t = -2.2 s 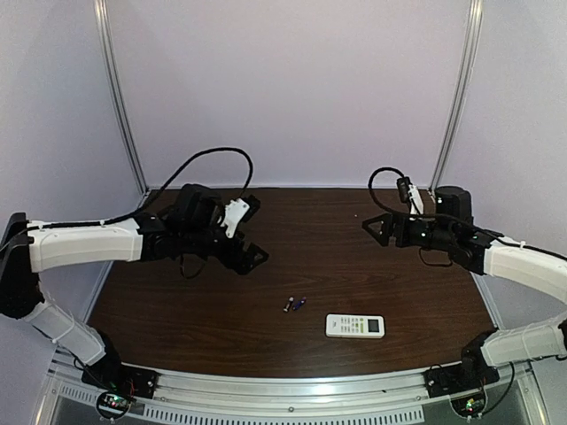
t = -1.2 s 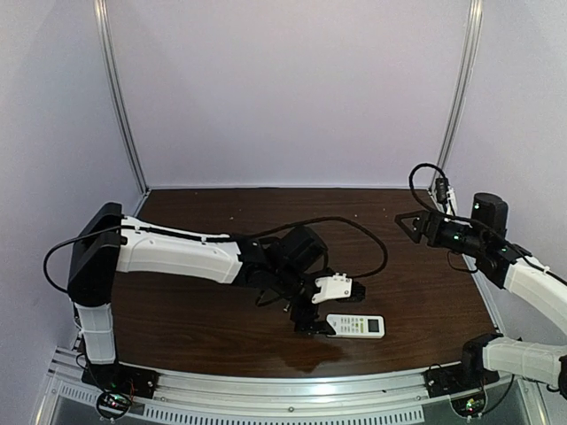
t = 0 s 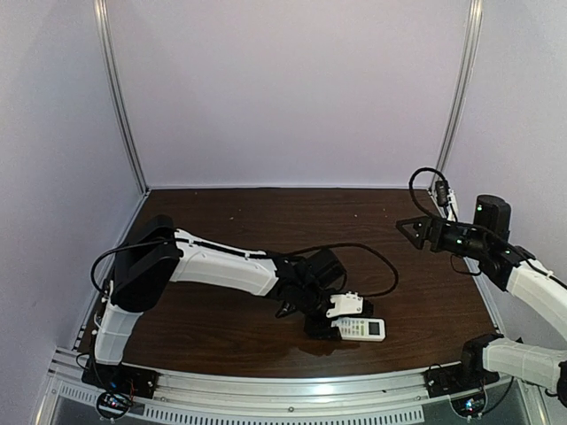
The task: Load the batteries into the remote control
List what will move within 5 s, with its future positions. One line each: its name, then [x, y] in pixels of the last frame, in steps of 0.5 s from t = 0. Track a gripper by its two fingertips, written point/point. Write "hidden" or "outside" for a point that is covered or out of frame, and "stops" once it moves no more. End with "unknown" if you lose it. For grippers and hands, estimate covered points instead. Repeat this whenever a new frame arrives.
white remote control: [357, 329] [333, 314] [306, 298] [280, 282] [278, 300] [279, 304] [281, 308] [296, 271] [310, 238] [303, 242] [305, 242]
white battery cover: hidden hidden hidden hidden hidden hidden hidden [274, 253] [285, 228] [280, 232] [282, 231]
robot's left gripper: [342, 319]/[339, 339] [323, 284]/[323, 305] [271, 264]/[273, 278] [262, 281]/[257, 289] [262, 302]/[252, 308] [264, 305]/[253, 310] [266, 308]/[255, 313] [252, 236]/[240, 251] [247, 205]/[255, 218] [272, 225]/[280, 235] [282, 230]/[287, 235]
robot's right gripper: [397, 224]/[414, 225] [391, 229]/[403, 224] [364, 254]/[370, 230] [326, 294]/[331, 254] [311, 313]/[312, 273] [300, 316]/[298, 288] [298, 312]/[297, 300] [305, 290]/[306, 282] [319, 248]/[321, 245] [311, 252]/[312, 252] [311, 252]/[313, 251]

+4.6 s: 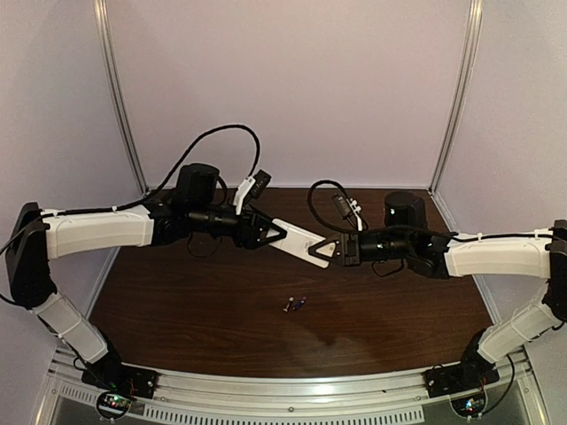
white remote control: [301, 243] [306, 242] [312, 241] [313, 244] [311, 248] [310, 252] [310, 254] [315, 252] [329, 252] [336, 262] [337, 269]
white battery cover: [278, 233] [283, 231] [288, 229] [289, 233] [288, 240] [286, 244] [287, 246] [282, 241] [265, 247] [257, 264] [254, 275]
robot's left gripper: [278, 226]/[285, 235] [282, 230]/[286, 235] [276, 224]/[278, 226] [269, 224]/[275, 230] [281, 231]/[285, 236] [284, 237]/[286, 240] [285, 240]/[286, 241] [282, 238]/[282, 238] [259, 233]/[260, 233] [253, 262]/[254, 262] [241, 265]/[250, 264]
robot's right gripper: [310, 250]/[311, 250] [312, 251]/[314, 251] [321, 249]/[322, 249] [324, 248]/[325, 249] [320, 257]/[321, 258] [319, 257]/[320, 258] [319, 259]/[321, 260] [321, 258]/[323, 259] [338, 252]/[340, 253] [344, 268]/[346, 268] [346, 275]/[348, 276]

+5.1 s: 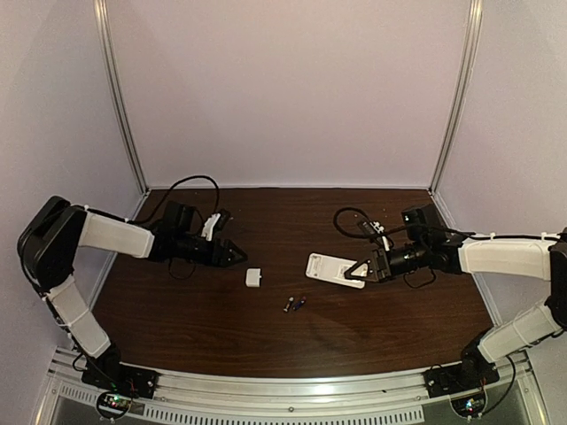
white remote control: [337, 271] [321, 280] [312, 288] [304, 296] [302, 279] [301, 244] [305, 238] [325, 244] [344, 252] [350, 258] [355, 263]
robot's left gripper: [235, 257]/[248, 258] [263, 248]/[272, 287] [285, 267]/[287, 310] [286, 279]/[286, 313] [283, 272]/[288, 296] [281, 246]/[294, 266] [283, 244]/[298, 263] [267, 250]/[289, 275] [266, 288]/[280, 302] [282, 290]/[292, 298] [285, 297]/[292, 302]
robot's right gripper: [345, 276]/[347, 276] [330, 285]/[331, 285] [317, 300]/[318, 300] [314, 300]/[315, 300] [313, 274]/[317, 276] [314, 242]/[317, 247] [311, 226]/[312, 229] [339, 224]/[340, 225] [353, 239]/[355, 239] [362, 250]/[363, 250] [364, 251]/[366, 252]

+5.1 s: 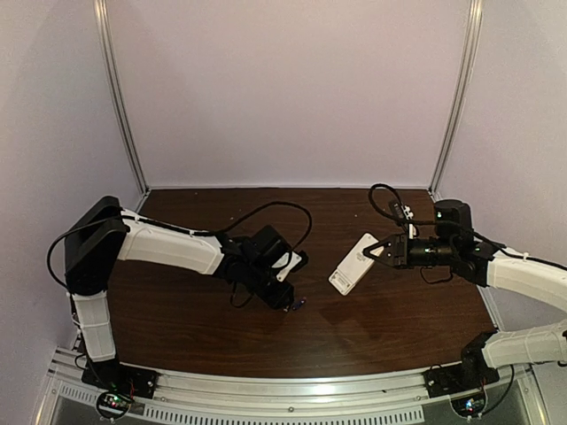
white remote control: [356, 264] [356, 264] [350, 269] [338, 282] [322, 296] [315, 298] [313, 294] [313, 294] [314, 296] stops
black and gold battery: [289, 305] [289, 305] hidden [286, 278] [298, 295] [308, 309] [311, 315] [307, 317] [304, 319] stops
robot's left gripper: [285, 297]/[292, 303] [287, 299]/[293, 303] [279, 297]/[280, 298] [281, 267]/[282, 269] [303, 291]/[303, 294] [310, 314]/[309, 317] [315, 315]/[314, 318] [311, 316]/[310, 319] [306, 315]/[305, 318] [308, 319]/[307, 322] [308, 321]/[307, 324]
robot's right gripper: [364, 252]/[366, 253] [365, 252]/[367, 252] [361, 256]/[363, 257] [353, 266]/[355, 268] [327, 280]/[329, 282] [320, 279]/[321, 281] [318, 277]/[319, 279] [318, 277]/[319, 279] [319, 278]/[321, 281] stops

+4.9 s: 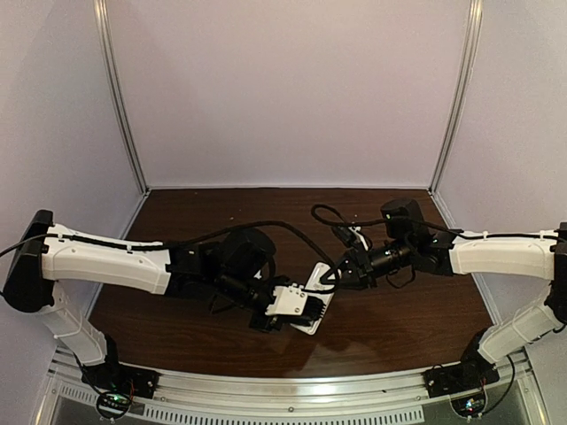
white remote control: [316, 298] [317, 300] [315, 296] [309, 289] [305, 288] [302, 284] [301, 281] stops
black and gold battery: [303, 322] [304, 324] [302, 320] [296, 311] [292, 307] [287, 301] [285, 298] stops
robot's left gripper: [308, 321]/[307, 323] [306, 321]/[304, 327] [297, 306]/[292, 328] [266, 254]/[276, 278] [265, 283]/[275, 297] [273, 291]/[282, 301] [284, 296]/[289, 302] [286, 294]/[290, 299] stops
robot's right gripper: [321, 281]/[323, 283] [322, 284]/[324, 286] [320, 277]/[322, 279] [316, 270]/[318, 272] [313, 275]/[315, 277] [308, 270]/[311, 271] stops

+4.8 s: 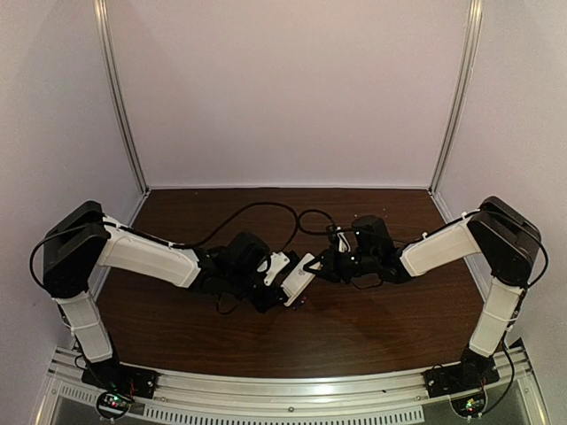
white remote control: [299, 280] [299, 279] [299, 278] [299, 278] [299, 279] [315, 255] [334, 256] [351, 257] [355, 258] [357, 259] [358, 264]
black and gold battery: [283, 297] hidden hidden hidden [284, 295] [299, 269] [318, 270] [335, 272] [338, 274] [341, 276] [342, 282]
robot's left gripper: [283, 296]/[286, 300] [283, 296]/[286, 299] [284, 297]/[286, 299] [283, 299]/[285, 301] [275, 272]/[279, 277] [276, 276]/[282, 283] [284, 293]/[291, 304] [288, 291]/[294, 302] [289, 299]/[294, 308] [293, 298]/[299, 308] [296, 302]/[297, 304]
robot's right gripper: [305, 268]/[307, 270] [305, 269]/[307, 271] [305, 267]/[308, 269] [305, 267]/[308, 269] [307, 267]/[309, 269] [321, 247]/[323, 249] [345, 234]/[347, 236] [360, 246]/[363, 248] [363, 246]/[365, 248] [366, 248]/[368, 249] [367, 251]/[369, 253]

